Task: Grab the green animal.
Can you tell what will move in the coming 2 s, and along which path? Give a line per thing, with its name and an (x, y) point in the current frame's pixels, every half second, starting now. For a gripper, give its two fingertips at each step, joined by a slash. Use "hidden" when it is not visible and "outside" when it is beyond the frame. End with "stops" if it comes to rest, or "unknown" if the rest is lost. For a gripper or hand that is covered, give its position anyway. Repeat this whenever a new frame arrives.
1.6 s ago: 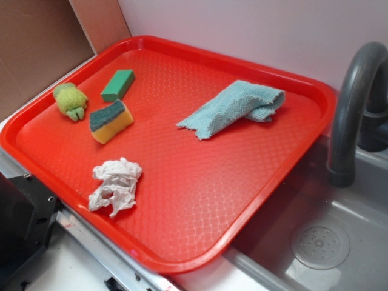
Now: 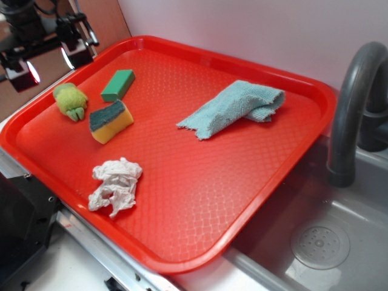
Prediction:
green plush animal: (70, 101) (70, 101) (71, 101) (69, 87) (66, 64)
robot's right gripper: (33, 85)/(76, 67) (52, 100)/(89, 83) (54, 109)/(85, 94) (61, 109)/(84, 98) (67, 68)/(94, 60)

